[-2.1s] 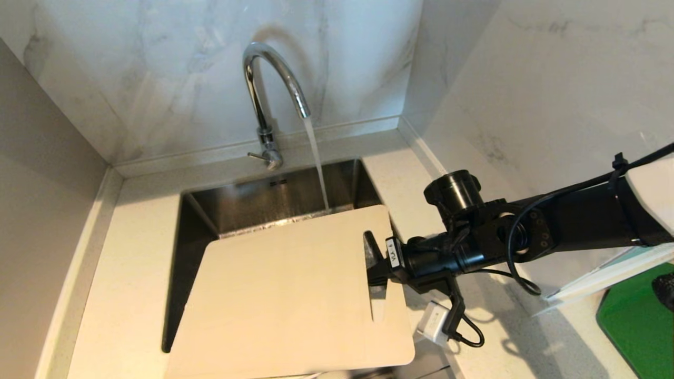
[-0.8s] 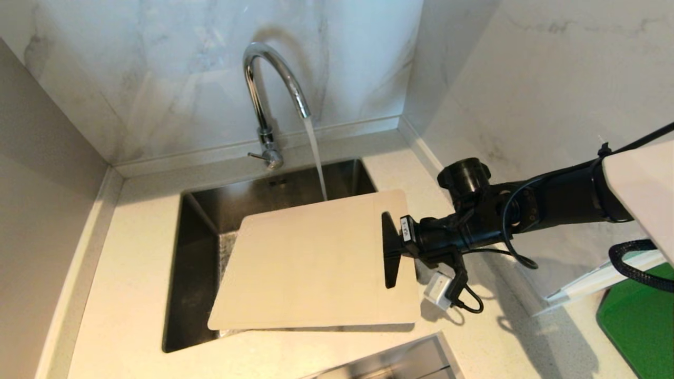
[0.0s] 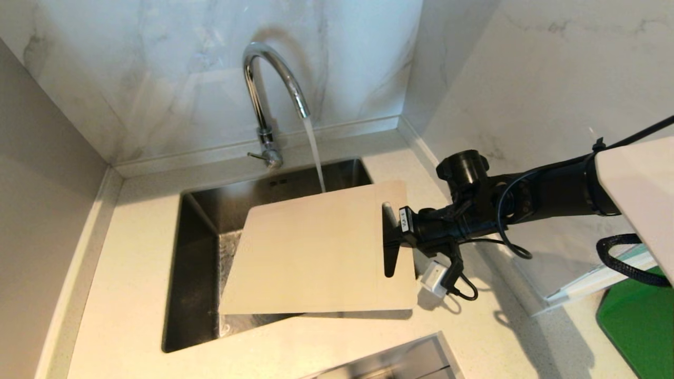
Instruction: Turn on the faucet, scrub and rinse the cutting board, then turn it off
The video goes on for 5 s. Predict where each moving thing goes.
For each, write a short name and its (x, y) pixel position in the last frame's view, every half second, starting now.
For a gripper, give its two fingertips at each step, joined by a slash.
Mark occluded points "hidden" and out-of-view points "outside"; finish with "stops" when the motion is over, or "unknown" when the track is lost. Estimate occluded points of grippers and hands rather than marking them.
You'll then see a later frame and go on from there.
beige cutting board: (321, 251) (320, 240) (320, 234) (319, 228) (319, 223) (320, 219) (320, 215) (314, 230) (296, 261) (290, 252) (284, 243)
robot's right gripper: (379, 247)/(376, 245) (375, 236)/(373, 234) (372, 228)/(369, 226) (372, 222)/(369, 220) (371, 220)/(368, 218) (371, 214)/(368, 212) (372, 212)/(370, 211) (367, 227)/(364, 225) (354, 248)/(351, 247) (349, 242)/(346, 241) (351, 231)/(348, 229)

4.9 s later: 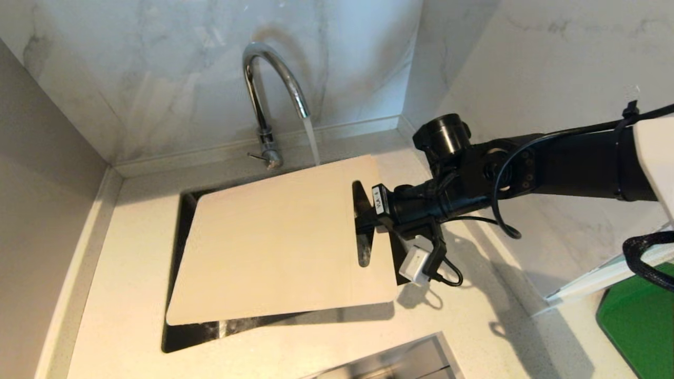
yellow and green sponge: hidden hidden hidden hidden hidden (159, 205) (200, 218) (227, 237) (234, 233) (206, 237) (183, 235)
robot's left gripper: outside outside outside outside outside (168, 216)/(170, 216) (199, 221)/(201, 220) (225, 240)/(227, 240) (229, 236)/(230, 236) (213, 233)/(215, 233) (176, 243)/(178, 243)

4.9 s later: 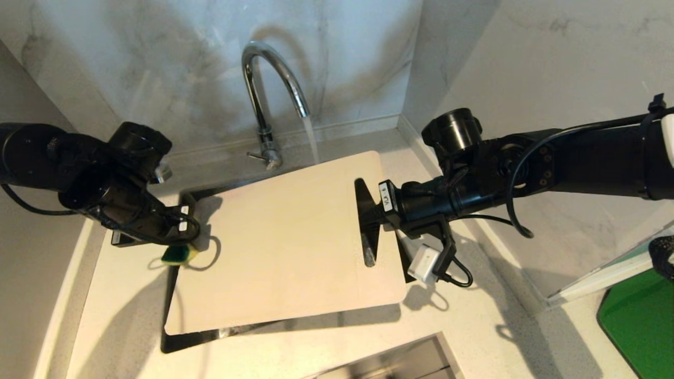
beige cutting board: (286, 243) (286, 243) (289, 244) (298, 250) (303, 255) (300, 253) (294, 250) (289, 247) (290, 245) (296, 241) (301, 241)
yellow and green sponge: (182, 240) (188, 205) (240, 210) (263, 228) (241, 247) (207, 257) (194, 248) (205, 236) (223, 254) (242, 297) (237, 319)
robot's left gripper: (180, 242)/(181, 242) (184, 212)/(185, 212) (245, 209)/(247, 209) (273, 228)/(274, 228) (235, 252)/(237, 251) (207, 262)/(209, 262) (195, 256)/(197, 255) (197, 226)/(199, 225) (233, 262)/(235, 262) (252, 307)/(254, 307) (237, 325)/(239, 325)

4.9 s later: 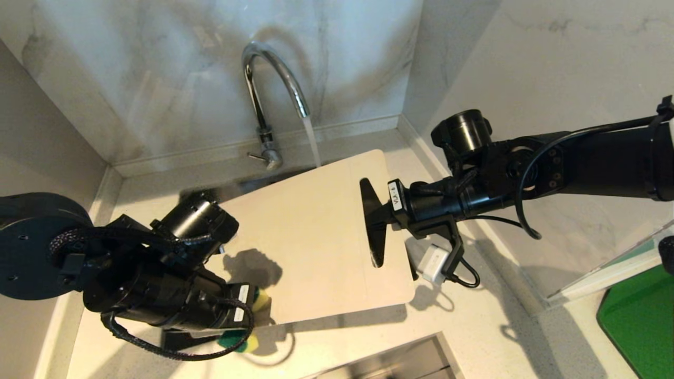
beige cutting board: (301, 241) (301, 241) (300, 241) (303, 237) (308, 235) (310, 240) (317, 246) (327, 231) (338, 214) (350, 197) (351, 191)
yellow and green sponge: (243, 319) (198, 319) (175, 313) (149, 294) (136, 262) (145, 231) (169, 227) (178, 232) (183, 239) stops
robot's left gripper: (242, 322)/(243, 321) (195, 321)/(197, 320) (174, 315)/(176, 314) (154, 300)/(155, 300) (138, 268)/(140, 267) (151, 232)/(152, 231) (176, 230)/(178, 230) (182, 236)/(184, 236) (187, 243)/(189, 243) stops
robot's right gripper: (359, 228)/(356, 226) (361, 227)/(358, 225) (363, 226)/(360, 224) (370, 222)/(367, 220) (373, 221)/(371, 219) (373, 227)/(370, 225) (379, 232)/(377, 230) (392, 224)/(389, 222) (395, 208)/(393, 205) (404, 193)/(402, 191) (404, 188)/(402, 186)

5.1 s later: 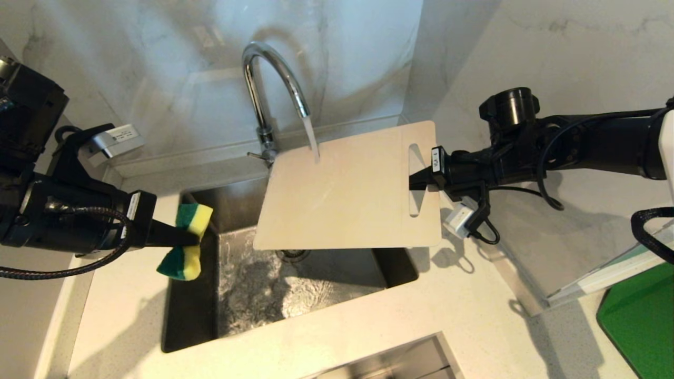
beige cutting board: (351, 189) (327, 209) (302, 229) (289, 239) (287, 241) (290, 246) (296, 252) (299, 253) (303, 249) (312, 246) (310, 249)
yellow and green sponge: (185, 242) (188, 244) (191, 247) (205, 251) (231, 245) (250, 233) (260, 221) (251, 230) (225, 231) (213, 233) (202, 227)
robot's left gripper: (190, 246)/(191, 246) (190, 246)/(192, 246) (192, 248)/(193, 248) (205, 261)/(207, 261) (230, 245)/(232, 245) (251, 236)/(253, 235) (258, 225)/(260, 224) (245, 233)/(247, 233) (223, 233)/(224, 233) (210, 236)/(212, 236) (202, 230)/(204, 230)
robot's right gripper: (404, 187)/(402, 185) (395, 203)/(393, 201) (365, 218)/(362, 216) (355, 226)/(351, 224) (356, 227)/(353, 226) (357, 229)/(354, 227) (357, 233)/(354, 232) (357, 234)/(354, 232) (359, 228)/(356, 226) (365, 224)/(363, 222) (372, 229)/(369, 227)

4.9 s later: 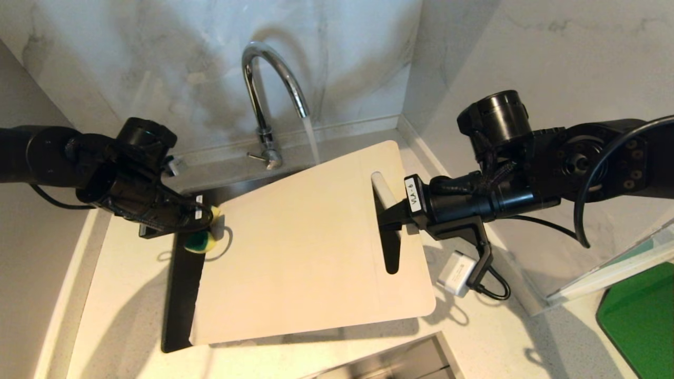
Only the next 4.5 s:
yellow and green sponge: (203, 230) (197, 213) (226, 242) (257, 274) (245, 283) (217, 279) (200, 268) (184, 257) (165, 229) (215, 256)
robot's left gripper: (203, 232)/(205, 232) (196, 215)/(198, 214) (247, 262)/(249, 262) (261, 278)/(262, 277) (242, 285)/(244, 285) (213, 280)/(215, 280) (200, 279)/(202, 278) (188, 257)/(190, 256) (162, 232)/(164, 232) (219, 260)/(221, 259)

